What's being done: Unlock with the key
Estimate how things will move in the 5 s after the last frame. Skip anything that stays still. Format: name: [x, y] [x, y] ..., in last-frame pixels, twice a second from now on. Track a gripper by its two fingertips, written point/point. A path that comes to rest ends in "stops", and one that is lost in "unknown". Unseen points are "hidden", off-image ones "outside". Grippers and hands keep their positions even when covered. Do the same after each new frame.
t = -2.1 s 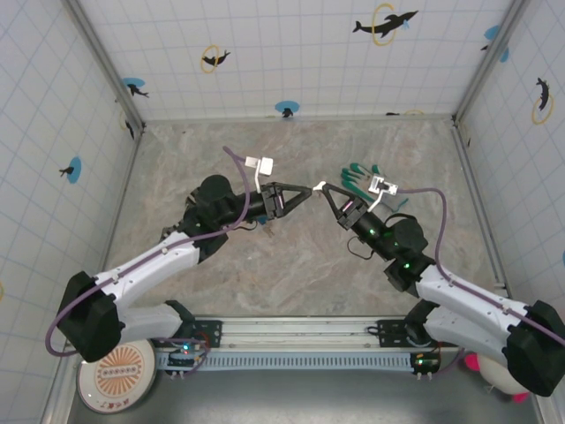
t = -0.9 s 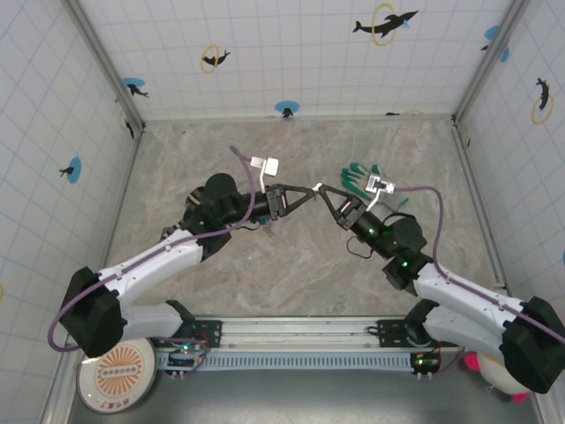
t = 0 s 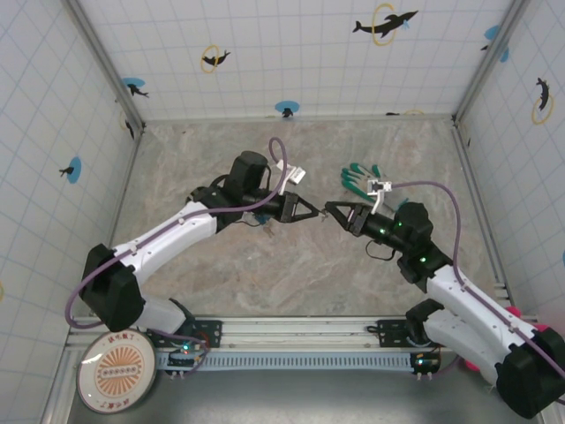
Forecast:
silver keys on a ring: [324, 215] [325, 219] [324, 217] [330, 208] [330, 205] [322, 201] [322, 197] [323, 195] [319, 193] [310, 189] [305, 186]
robot's left gripper: [317, 214]/[317, 214] [318, 215]/[318, 215] [318, 216]/[318, 216] [302, 198]/[308, 199] [297, 192]/[306, 187] [310, 190]/[317, 183] [319, 192]/[324, 185] [323, 191]/[324, 189] [324, 190]/[324, 190] [312, 182]/[312, 182] [300, 174]/[300, 174]
robot's right gripper: [327, 204]/[331, 204] [324, 210]/[326, 209] [326, 213]/[326, 213] [334, 206]/[334, 206] [334, 205]/[334, 205] [325, 202]/[326, 202] [324, 199]/[325, 199] [324, 199]/[324, 199] [321, 203]/[328, 200] [345, 194]/[354, 192] [344, 179]/[350, 180]

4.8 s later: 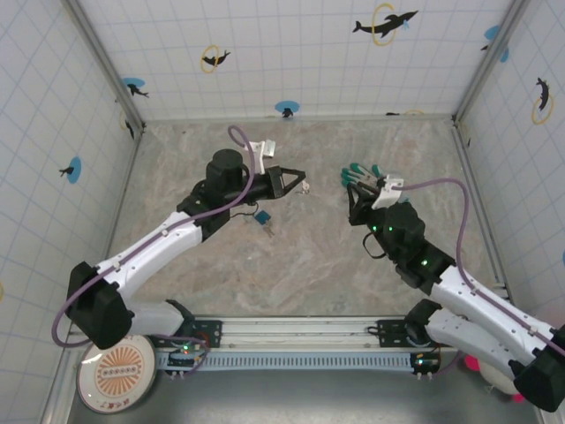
silver keys on a ring: [305, 186] [306, 186] [307, 185] [308, 187] [308, 189] [308, 189] [308, 187] [310, 188] [336, 189] [371, 195] [388, 210]
robot's left gripper: [304, 176]/[304, 176] [304, 177]/[304, 177] [306, 172]/[306, 172] [308, 173]/[308, 173] [308, 172]/[308, 172] [308, 172]/[308, 172] [307, 171]/[310, 173] [311, 174]/[312, 175] [300, 175]/[312, 173] [314, 196]/[328, 191] [339, 208]/[354, 203]
robot's right gripper: [349, 185]/[357, 184] [330, 177]/[333, 178] [324, 176]/[325, 176] [317, 180]/[317, 180] [311, 184]/[311, 184] [311, 184]/[311, 183] [312, 183]/[312, 183] [315, 184]/[315, 184] [342, 188]/[342, 188] [379, 196]/[379, 196] [395, 213]/[396, 213]

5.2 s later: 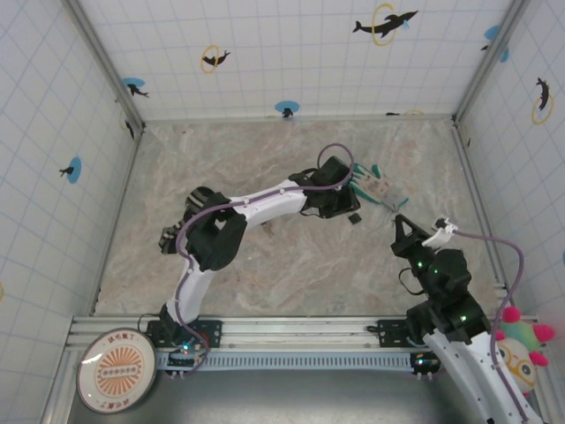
silver keys on a ring: [395, 216] [395, 219] [396, 219] [396, 220] [395, 221] [394, 220] [394, 220] [394, 220] [393, 221] [390, 222] [373, 221]
small black padlock: [354, 217] [354, 217] [352, 221] [346, 223] hidden [328, 225] [327, 226] [327, 226] hidden hidden hidden
robot's left gripper: [344, 212]/[359, 207] [356, 209]/[372, 207] [363, 215]/[378, 214] [356, 221]/[370, 220] [336, 227]/[351, 227] [327, 213]/[344, 215] [319, 219]/[336, 222] [320, 223]/[333, 226] [320, 224]/[332, 227] [320, 225]/[329, 227] [301, 211]/[310, 209]
robot's right gripper: [398, 216]/[398, 216] [398, 221]/[398, 221] [399, 222]/[399, 222] [399, 223]/[399, 223] [398, 224]/[398, 224] [397, 224]/[397, 224] [397, 224]/[397, 224] [397, 224]/[397, 224] [396, 225]/[396, 226] [394, 226]/[395, 226] [375, 224]/[376, 224]

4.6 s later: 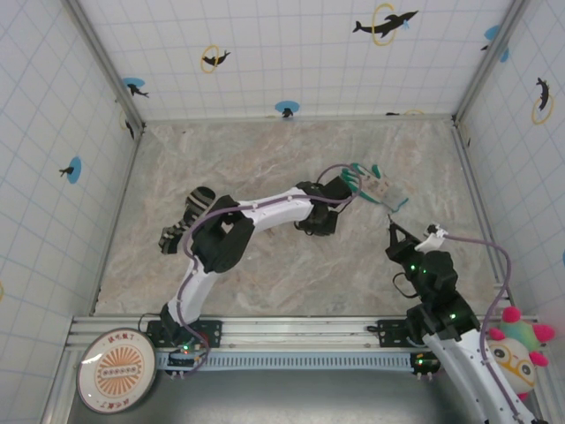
silver keys on a ring: [389, 222] [369, 221] [354, 217] [340, 213] [325, 212] [317, 211] [310, 210] stops
robot's left gripper: [316, 228]/[325, 230] [298, 207]/[308, 205] [296, 193]/[304, 189] [300, 190]/[308, 186] [303, 191]/[310, 185] [303, 192]/[310, 186] [300, 199]/[307, 193] stops
robot's right gripper: [392, 225]/[392, 225] [372, 222]/[372, 222] [358, 221]/[358, 221] [343, 215]/[344, 215] [328, 212]/[328, 212] [320, 209]/[320, 209] [314, 213]/[314, 213] stops

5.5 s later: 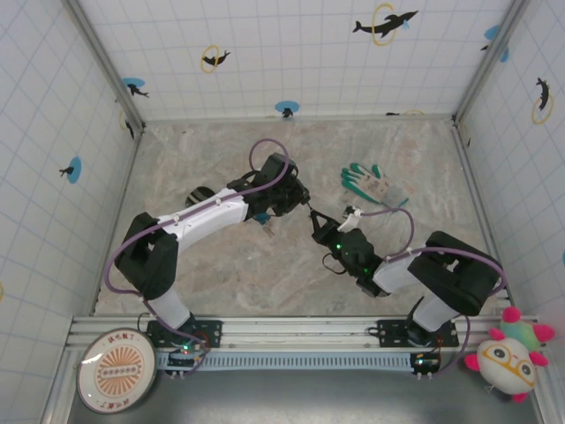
silver keys on a ring: [310, 208] [308, 207] [309, 206] [309, 205] [308, 204] [308, 204] [305, 203] [302, 201] [299, 198] [298, 199] [297, 208]
small black padlock: [305, 200] [305, 198] [305, 197] [305, 197] [305, 195] [305, 195] [301, 194] [299, 193] [298, 190] [299, 191] [302, 194]
robot's left gripper: [300, 199]/[307, 193] [301, 199]/[308, 192] [300, 197]/[307, 191] [302, 198]/[309, 192] [300, 196]/[307, 190] [301, 196]/[308, 190] [297, 195]/[304, 189] [295, 195]/[302, 189] [291, 190]/[298, 184] [293, 187]/[299, 181] [291, 200]/[298, 194]
robot's right gripper: [314, 212]/[314, 212] [312, 211]/[313, 211] [313, 208]/[313, 208] [314, 209]/[314, 209] [313, 206]/[313, 206] [313, 207]/[313, 207] [308, 206]/[308, 206] [304, 205]/[304, 205] [301, 200]/[301, 200] [298, 200]/[298, 200] [304, 210]/[304, 210]

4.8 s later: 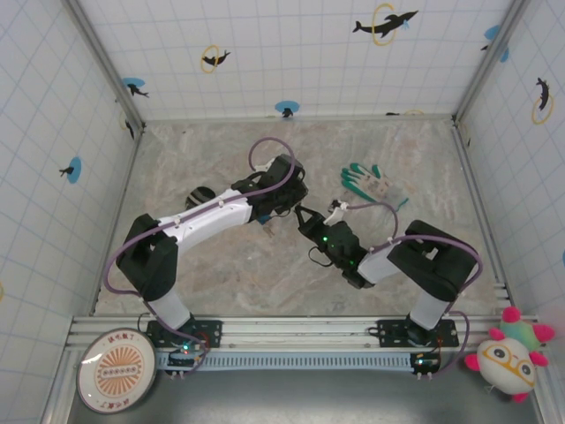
silver keys on a ring: [298, 205] [294, 212] [289, 218] [284, 222] [284, 216] [282, 215] [281, 215] [281, 214] [285, 212] [288, 211] [290, 207]
robot's left gripper: [296, 194]/[303, 188] [284, 192]/[293, 188] [283, 195]/[292, 192] [280, 199]/[289, 197] [277, 199]/[287, 197] [277, 198]/[287, 196] [277, 199]/[286, 197] [278, 198]/[288, 196] [280, 196]/[290, 194] [282, 196]/[292, 195] [287, 195]/[296, 192]
robot's right gripper: [299, 206]/[299, 206] [304, 210]/[305, 210] [287, 229]/[287, 229] [285, 224]/[285, 224] [285, 217]/[285, 218] [284, 217]/[284, 217] [283, 216]/[283, 216] [283, 213]/[283, 213] [288, 211]/[288, 211] [290, 210]/[290, 210] [293, 203]/[293, 203]

